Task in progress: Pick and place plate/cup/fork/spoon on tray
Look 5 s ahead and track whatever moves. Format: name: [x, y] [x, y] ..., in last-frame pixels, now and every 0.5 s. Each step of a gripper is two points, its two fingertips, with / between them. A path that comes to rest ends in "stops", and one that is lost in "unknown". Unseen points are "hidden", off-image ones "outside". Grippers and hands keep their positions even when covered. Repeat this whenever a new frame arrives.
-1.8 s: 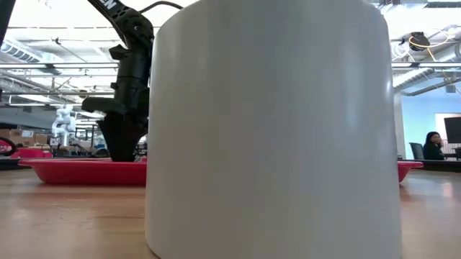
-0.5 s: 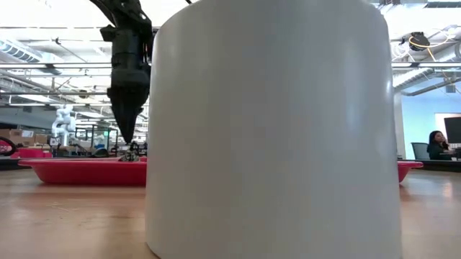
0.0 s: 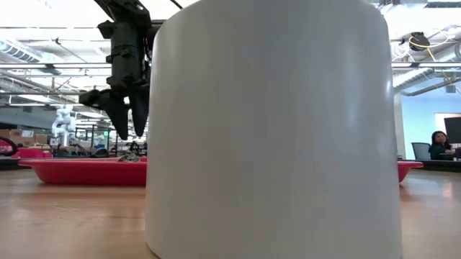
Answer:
robot's left gripper: [125, 139]/[139, 136] [124, 145]/[140, 144] [125, 145]/[141, 144] [107, 152]/[124, 153] [120, 163]/[137, 163] [122, 165]/[139, 166] [114, 165]/[130, 166] [114, 165]/[130, 166] [114, 165]/[130, 166] [117, 159]/[134, 160] [118, 158]/[134, 158]
robot's right gripper: [278, 70]/[286, 74] [295, 45]/[301, 48] [307, 34]/[313, 38] [307, 35]/[313, 38] [308, 45]/[313, 49] stops

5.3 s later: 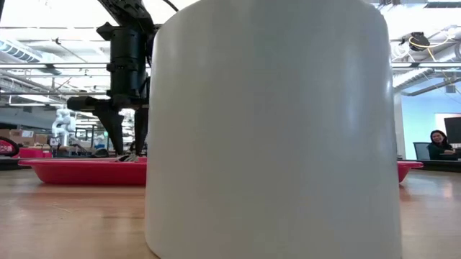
robot's left gripper: [120, 155]/[137, 155] [144, 145]/[158, 143] [164, 142]/[175, 140] [160, 145]/[168, 143] [157, 145]/[160, 145] [158, 146]/[160, 144] [156, 156]/[158, 157] [157, 154]/[158, 156] [154, 153]/[155, 154] [160, 154]/[161, 155] [159, 154]/[161, 156]

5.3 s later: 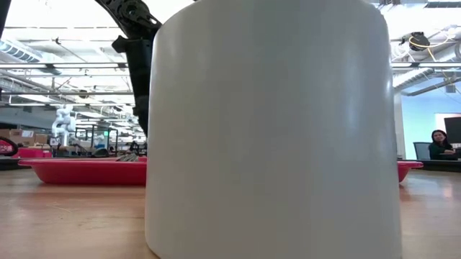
shiny metal knife: hidden [133, 156] [144, 154] [135, 158] hidden hidden hidden [123, 158] hidden hidden hidden
robot's left gripper: [162, 155]/[163, 156] [159, 164]/[159, 166] [159, 163]/[157, 166] [159, 161]/[157, 165] [156, 162]/[152, 166] [163, 161]/[161, 164] [159, 162]/[156, 165] [162, 157]/[160, 160] [161, 141]/[160, 144] [173, 123]/[180, 122] [210, 63]/[221, 55]

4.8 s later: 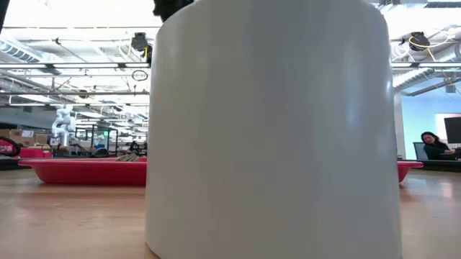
robot's left gripper: [196, 95]/[207, 89] [189, 71]/[201, 62] [127, 122]/[145, 120] [123, 144]/[142, 143] [123, 153]/[143, 151] [121, 164]/[141, 163] [121, 174]/[141, 174] [122, 174]/[141, 174] [132, 173]/[138, 173] [129, 172]/[136, 172] [122, 173]/[134, 173]

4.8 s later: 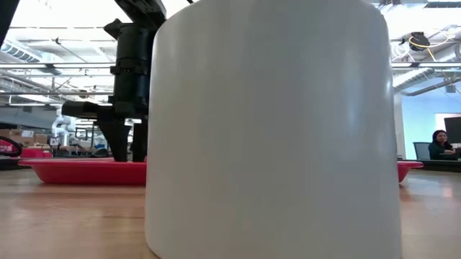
robot's left gripper: [124, 172]/[135, 173] [123, 173]/[134, 173] [124, 172]/[136, 173] [119, 172]/[141, 173] [123, 160]/[147, 160] [148, 109]/[168, 102] [136, 60]/[151, 52] [79, 69]/[96, 69] [54, 89]/[70, 91] [31, 115]/[49, 118] [35, 117]/[53, 119]
robot's right gripper: [315, 50]/[319, 54] [315, 50]/[319, 54] [315, 50]/[319, 54] [315, 49]/[319, 53] [315, 49]/[319, 53] [312, 52]/[317, 57] [333, 82]/[339, 85] [366, 119]/[376, 120] [339, 108]/[349, 112] [348, 128]/[359, 132] [350, 129]/[361, 133]

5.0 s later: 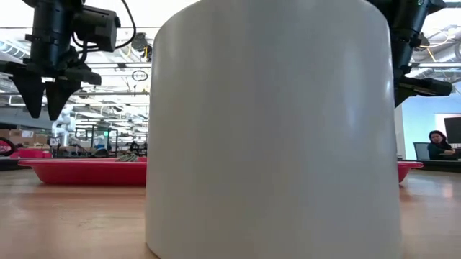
robot's left gripper: [35, 117]/[53, 119] [36, 117]/[53, 120] [56, 116]/[72, 114] [110, 30]/[117, 17] outside outside [108, 47]/[108, 47] [113, 83]/[113, 81] [106, 100]/[106, 99] [123, 73]/[123, 72] [119, 91]/[119, 90]
robot's right gripper: [350, 129]/[361, 133] [369, 135]/[381, 137] [372, 135]/[383, 138] [348, 90]/[356, 95] outside outside [349, 34]/[345, 45] [352, 63]/[349, 74] [353, 78]/[350, 88] [348, 65]/[346, 74] [354, 74]/[350, 80]

